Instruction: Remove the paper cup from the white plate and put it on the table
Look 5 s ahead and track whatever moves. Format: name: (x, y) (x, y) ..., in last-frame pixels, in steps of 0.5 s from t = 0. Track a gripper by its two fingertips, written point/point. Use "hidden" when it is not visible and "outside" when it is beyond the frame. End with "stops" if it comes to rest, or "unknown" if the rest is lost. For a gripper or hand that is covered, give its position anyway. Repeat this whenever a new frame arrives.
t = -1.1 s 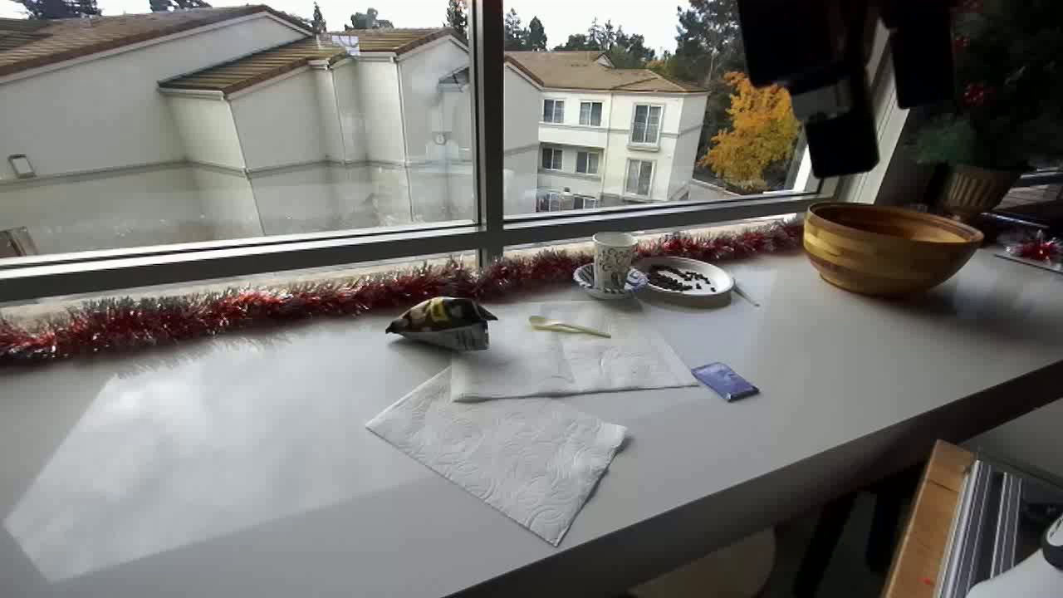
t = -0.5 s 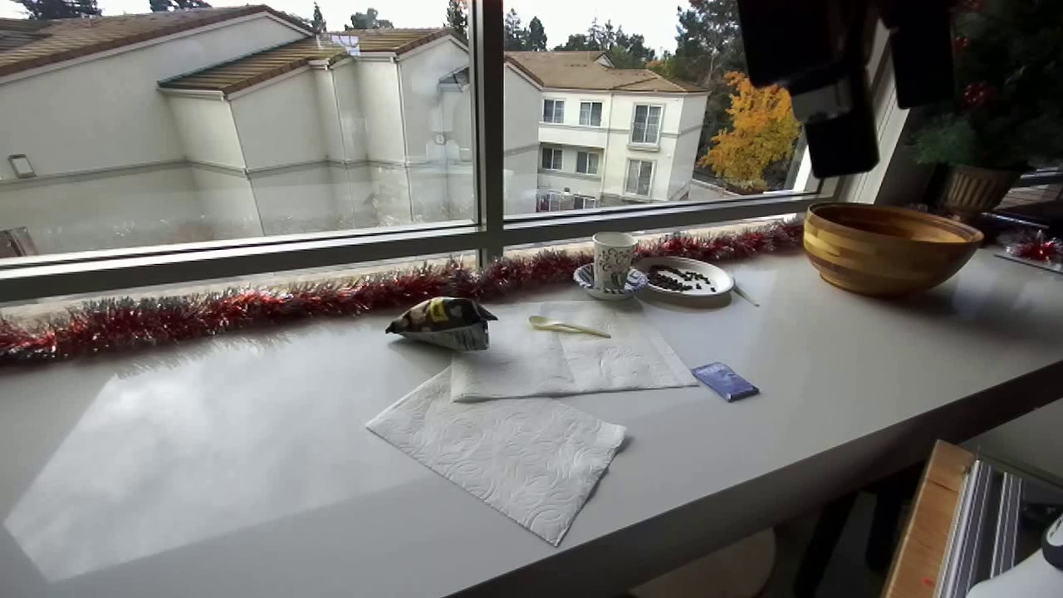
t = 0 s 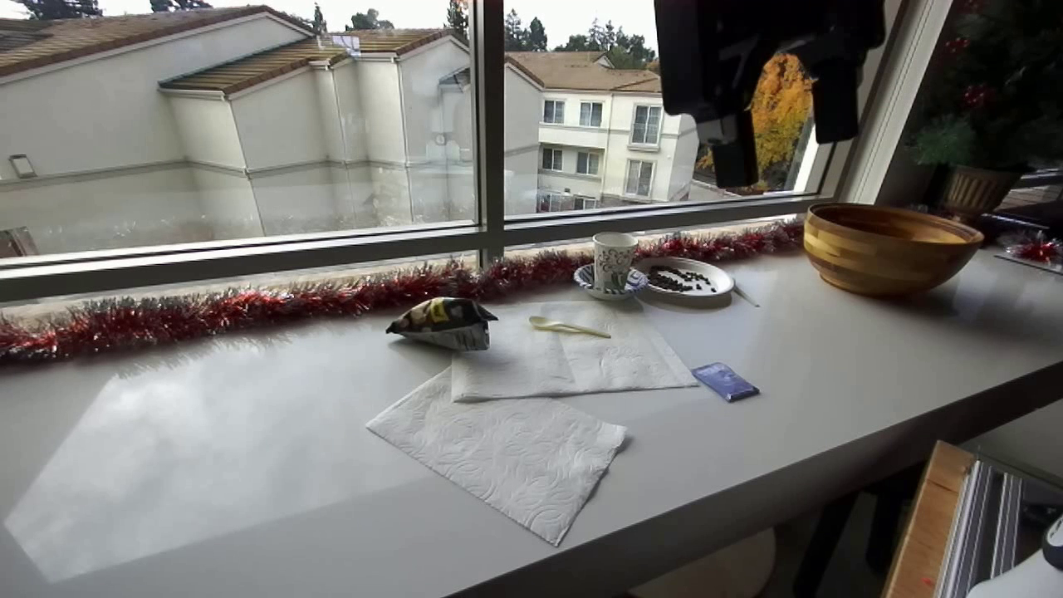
patterned paper cup: (613, 264) (613, 264) (613, 264) (613, 264) (613, 264) (613, 264) (613, 264) (613, 264) (613, 264) (622, 252) (661, 219)
gripper: (835, 137)/(744, 181) (744, 187)/(665, 193) (736, 204)/(670, 201) (721, 207)/(661, 203) (712, 213)/(654, 208) (677, 215)/(628, 213) (633, 222)/(591, 222) (608, 239)/(574, 239) (600, 253)/(587, 254) (607, 244)/(605, 244) (642, 199)/(640, 200)

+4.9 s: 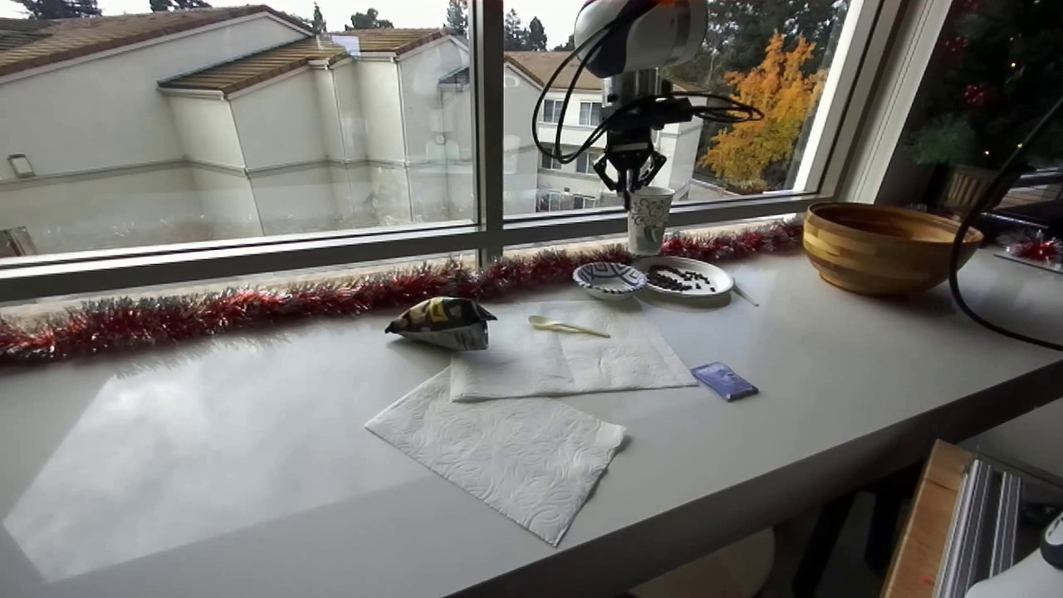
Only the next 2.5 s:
patterned paper cup: (648, 221) (696, 217) (718, 254) (713, 270) (709, 287) (706, 297)
gripper: (631, 209)/(629, 210) (677, 202)/(674, 203) (698, 238)/(695, 238) (694, 258)/(692, 258) (692, 269)/(690, 269) (702, 266)/(680, 264)

